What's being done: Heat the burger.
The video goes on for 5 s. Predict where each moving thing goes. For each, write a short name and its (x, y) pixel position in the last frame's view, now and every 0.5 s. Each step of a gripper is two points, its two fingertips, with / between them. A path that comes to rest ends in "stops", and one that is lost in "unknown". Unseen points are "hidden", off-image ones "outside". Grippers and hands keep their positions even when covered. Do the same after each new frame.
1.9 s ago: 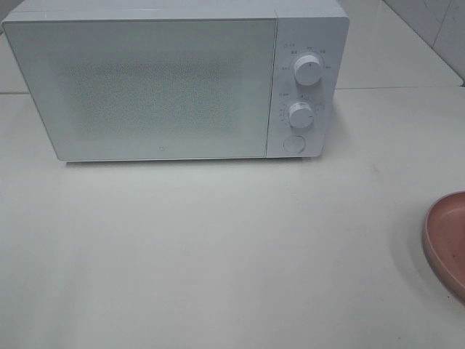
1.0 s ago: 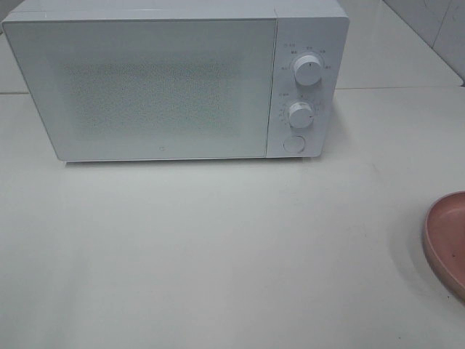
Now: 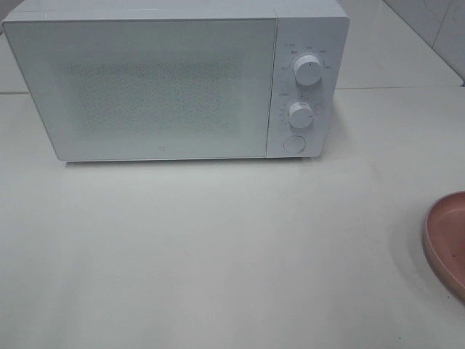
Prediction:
black robot gripper: outside outside outside (437, 105)/(442, 103) (404, 136)/(408, 132) (380, 150)/(384, 147) (356, 165)/(361, 161) (338, 176)/(343, 173) (347, 174)/(350, 170) (356, 179)/(357, 174) (342, 185)/(343, 180)

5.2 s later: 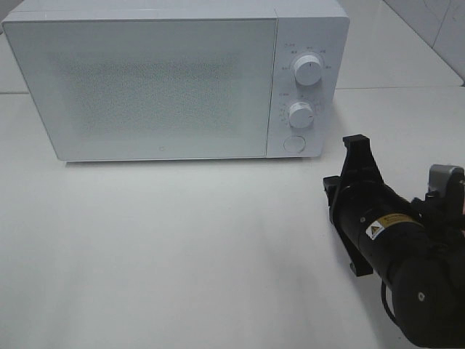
white microwave door: (151, 90) (151, 90) (151, 90) (151, 90) (151, 90) (151, 90) (144, 99) (127, 121) (110, 142) (62, 167) (46, 178)
black robot gripper: (331, 187)/(331, 182) (315, 177)/(315, 172) (307, 161)/(307, 157) (298, 154)/(298, 150) (295, 149)/(295, 145) (295, 146)/(295, 141) (293, 145)/(293, 140) (291, 147)/(291, 142) (289, 148)/(289, 144) (290, 148)/(290, 143) (294, 142)/(294, 137)

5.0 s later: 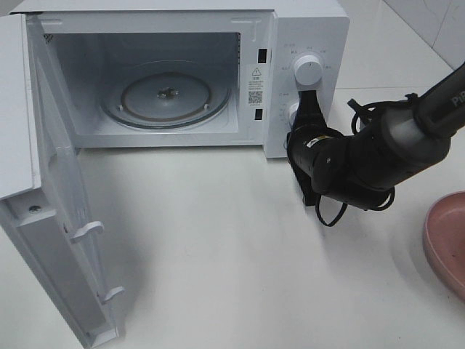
black robot gripper: (294, 142)/(294, 137) (297, 145)/(298, 141) (303, 159)/(308, 156) (323, 182)/(335, 179) (342, 209)/(370, 205) (362, 241)/(398, 233) (409, 249)/(442, 238) (427, 248)/(458, 235) (414, 260)/(443, 245) (404, 266)/(432, 251) (409, 263)/(436, 251)

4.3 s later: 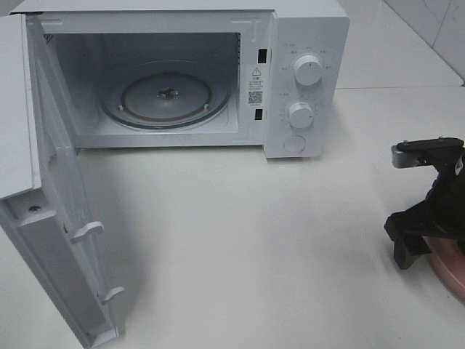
black robot gripper: (402, 267)/(430, 252) (407, 264)/(435, 251) (413, 261)/(439, 251) (420, 259)/(441, 251) (426, 258)/(437, 252) (435, 259)/(445, 252) (444, 255)/(453, 248) (449, 248)/(457, 241) (455, 241)/(462, 235) (459, 244)/(464, 238) (460, 247)/(463, 240)

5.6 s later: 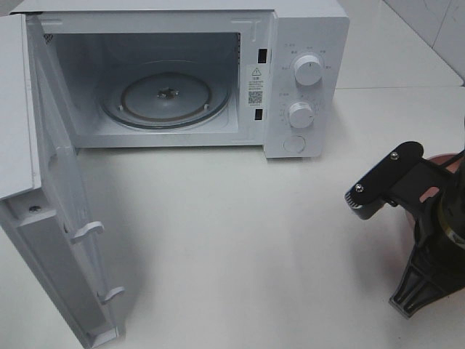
pink plate: (455, 205) (429, 207) (392, 207) (367, 206) (339, 206) (308, 208) (281, 205) (275, 193) (272, 189) (269, 184) (258, 176)
burger: hidden (452, 176) (411, 176) (366, 172) (323, 170) (287, 174) (258, 171) (251, 159) (250, 155) (248, 151) (238, 144)
black robot gripper: (452, 230)/(453, 218) (437, 212)/(437, 199) (425, 200)/(429, 186) (395, 196)/(396, 182) (365, 193)/(365, 179) (338, 195)/(337, 182) (313, 191)/(312, 178) (311, 173)/(310, 160) (312, 166)/(311, 153) (313, 160)/(312, 147) (302, 149)/(301, 136)

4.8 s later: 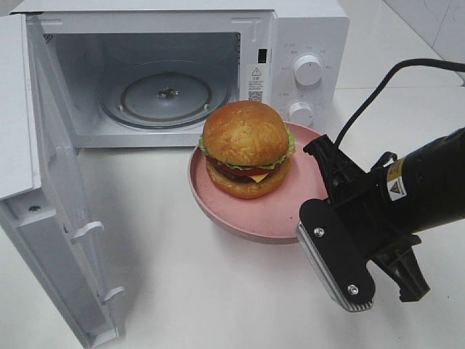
pink plate: (267, 182) (243, 167) (219, 152) (200, 139) (188, 127) (177, 115) (173, 102) (169, 93) (166, 95) stops
burger: (247, 149) (224, 136) (200, 123) (182, 110) (173, 98) (163, 87) (162, 74) (157, 67) (154, 70) (153, 72) (152, 73)
black robot gripper: (314, 156)/(313, 142) (283, 140)/(282, 127) (252, 124)/(252, 112) (227, 110)/(227, 98) (211, 97)/(211, 86) (195, 85)/(194, 74) (188, 75)/(187, 65) (182, 71)/(181, 61) (178, 74)/(178, 63) (177, 80)/(176, 65) (177, 87)/(175, 65)

